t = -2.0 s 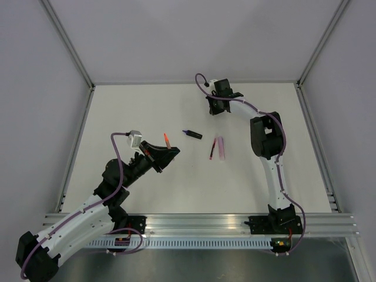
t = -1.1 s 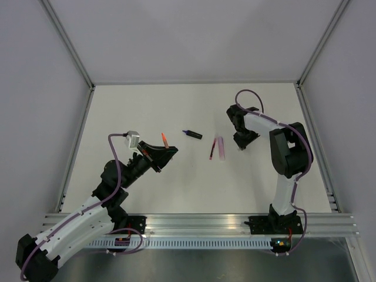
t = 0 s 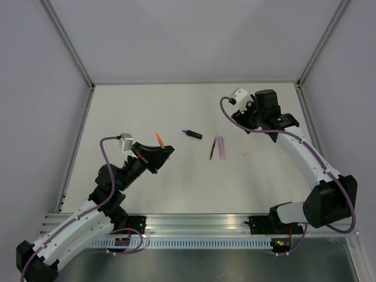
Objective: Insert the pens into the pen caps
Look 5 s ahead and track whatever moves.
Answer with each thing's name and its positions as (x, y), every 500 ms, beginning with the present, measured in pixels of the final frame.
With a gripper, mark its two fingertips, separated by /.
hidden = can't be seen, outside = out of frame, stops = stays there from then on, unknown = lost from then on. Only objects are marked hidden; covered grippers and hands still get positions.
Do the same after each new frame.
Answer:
orange highlighter pen: (163, 146) (162, 146) (162, 146) (162, 146) (162, 146) (162, 146) (163, 146) (176, 149) (185, 153) (191, 157) (193, 159)
translucent orange pen cap: (247, 154) (247, 154) hidden hidden hidden hidden hidden hidden hidden (205, 137) (200, 139)
robot's left gripper: (173, 147)/(173, 147) (172, 146)/(172, 146) (171, 146)/(172, 146) (171, 145)/(171, 146) (171, 146)/(171, 146) (171, 146)/(171, 146) (172, 146)/(172, 146) (185, 151)/(185, 151) (196, 161)/(196, 162) (200, 166)/(200, 166) (201, 166)/(201, 166)
robot's right gripper: (242, 124)/(252, 113) (245, 148)/(247, 135) (248, 160)/(248, 149) (244, 159)/(244, 148) (244, 156)/(244, 151) (247, 152)/(247, 151) (240, 143)/(241, 142) (227, 113)/(228, 113) (216, 122)/(216, 122) (208, 133)/(209, 133) (198, 139)/(198, 139)

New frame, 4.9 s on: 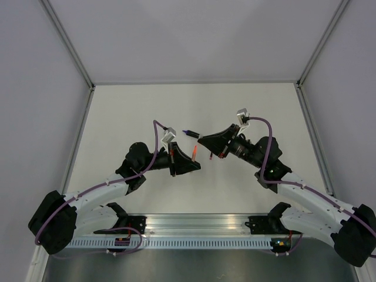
orange highlighter pen: (193, 159) (193, 159) (192, 160) (190, 159) (189, 159) (189, 158) (189, 159) (188, 160) (186, 159) (183, 158) (179, 155)
translucent orange pen cap: (200, 139) (197, 142) (195, 144) (190, 146) (190, 146) (190, 145) (190, 146) (189, 147) (188, 146) (184, 145) (180, 142)
robot's left gripper: (201, 165)/(201, 166) (201, 166)/(201, 166) (200, 166)/(200, 166) (197, 165)/(197, 165) (197, 164)/(197, 164) (197, 163)/(197, 164) (197, 164)/(197, 164) (196, 166)/(196, 166) (192, 162)/(193, 162) (188, 160)/(188, 160) (186, 162)/(187, 163)
robot's right gripper: (199, 139)/(199, 139) (196, 141)/(196, 141) (194, 143)/(194, 143) (189, 146)/(189, 146) (186, 154)/(193, 146) (183, 138)/(190, 132) (184, 137)/(184, 137) (184, 141)/(184, 141) (183, 138)/(183, 138) (178, 137)/(178, 137) (179, 139)/(179, 139)

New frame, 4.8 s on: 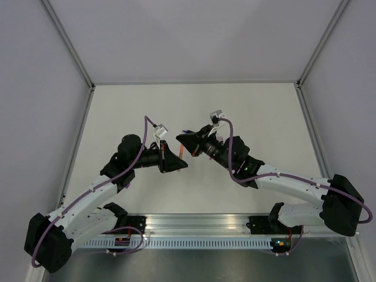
orange highlighter pen: (180, 157) (176, 149) (173, 141) (183, 144) (194, 146) (202, 147) (208, 152) stops
translucent orange pen cap: (182, 145) (177, 136) (172, 129) (182, 134) (194, 136) (203, 138) (207, 143) stops
robot's left gripper: (186, 161)/(186, 162) (181, 147)/(181, 147) (178, 146)/(179, 146) (186, 151)/(186, 151) (198, 153)/(198, 153) (203, 153)/(205, 153) (203, 154)/(207, 154) (188, 136)/(196, 136) (160, 149)/(172, 149) (157, 146)/(169, 146) (155, 146)/(166, 146)
robot's right gripper: (177, 139)/(177, 139) (177, 152)/(182, 149) (204, 142)/(216, 137) (206, 147)/(218, 142) (206, 147)/(219, 142) (205, 147)/(218, 142) (206, 148)/(219, 143) (205, 145)/(219, 139) (187, 120)/(200, 111) (189, 138)/(198, 128) (195, 137)/(200, 132)

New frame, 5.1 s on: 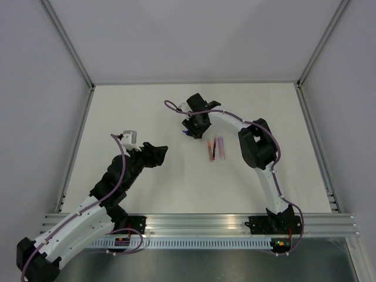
black highlighter with purple tip: (192, 135) (196, 133) (192, 144) (182, 153) (177, 157) (175, 160) (172, 164) (172, 165) (189, 144) (205, 135) (206, 135)
robot's left gripper: (155, 146)/(166, 146) (155, 150)/(167, 148) (162, 153)/(171, 151) (164, 151)/(173, 149) (174, 148)/(175, 148) (176, 154)/(176, 155) (176, 158)/(177, 159) (174, 158)/(175, 161) (154, 141)/(165, 139) (131, 163)/(142, 146) (120, 184)/(129, 167)
robot's right gripper: (196, 138)/(200, 133) (198, 139)/(201, 136) (192, 151)/(195, 149) (177, 160)/(180, 158) (173, 161)/(176, 159) (171, 168)/(174, 163) (169, 175)/(170, 169) (167, 175)/(167, 174) (192, 143)/(192, 143) (201, 141)/(201, 141) (201, 141)/(202, 141)

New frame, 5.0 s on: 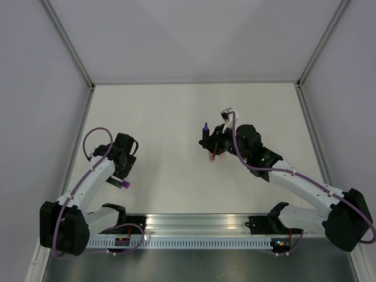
black highlighter with purple tip: (206, 135) (206, 135) (206, 135) (206, 135) (206, 136) (203, 138) (194, 146) (180, 159) stops
purple pen cap: (126, 184) (126, 184) (126, 184) (126, 184) (126, 183) (128, 180) (139, 163) (158, 137) (169, 139) (171, 140) (174, 144)
robot's left gripper: (120, 184)/(129, 167) (119, 189)/(127, 173) (123, 193)/(130, 178) (124, 188)/(128, 176) (123, 187)/(127, 176) (124, 183)/(126, 179) (135, 165)/(137, 160) (156, 135)/(159, 132) (166, 136)/(169, 135) (169, 137)/(172, 136) (171, 141)/(174, 140)
robot's right gripper: (201, 141)/(202, 141) (201, 142)/(202, 142) (201, 142)/(202, 142) (201, 142)/(202, 142) (201, 142)/(202, 142) (201, 144)/(201, 143) (190, 154)/(191, 154) (178, 167)/(179, 167) stops

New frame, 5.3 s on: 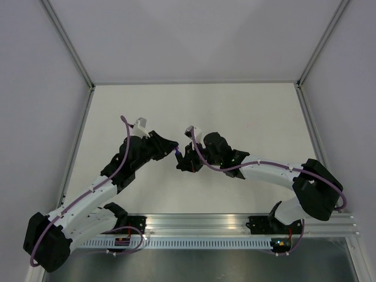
black highlighter with purple tip: (180, 159) (181, 159) (182, 159) (183, 158) (180, 160) (178, 164) (177, 168) (180, 170) (183, 168) (180, 163) (177, 159)
purple pen cap: (176, 146) (178, 149) (179, 150) (179, 148) (176, 148) (175, 153) (175, 159) (177, 162) (180, 161) (176, 156) (173, 152)
robot's left gripper: (174, 144)/(177, 143) (176, 148)/(179, 147) (179, 150)/(182, 149) (180, 152)/(188, 152) (178, 146)/(188, 152) (178, 146)/(185, 154) (180, 147)/(185, 152) (186, 153)/(186, 154) (187, 151)/(187, 152) (182, 146)/(182, 147) (177, 138)/(177, 139)
robot's right gripper: (178, 166)/(179, 165) (180, 166)/(180, 166) (181, 167)/(182, 167) (181, 165)/(182, 164) (176, 168)/(176, 167) (174, 173)/(174, 173) (174, 176)/(174, 176) (176, 178)/(176, 177) (182, 173)/(182, 173) (178, 169)/(178, 169) (174, 163)/(174, 162)

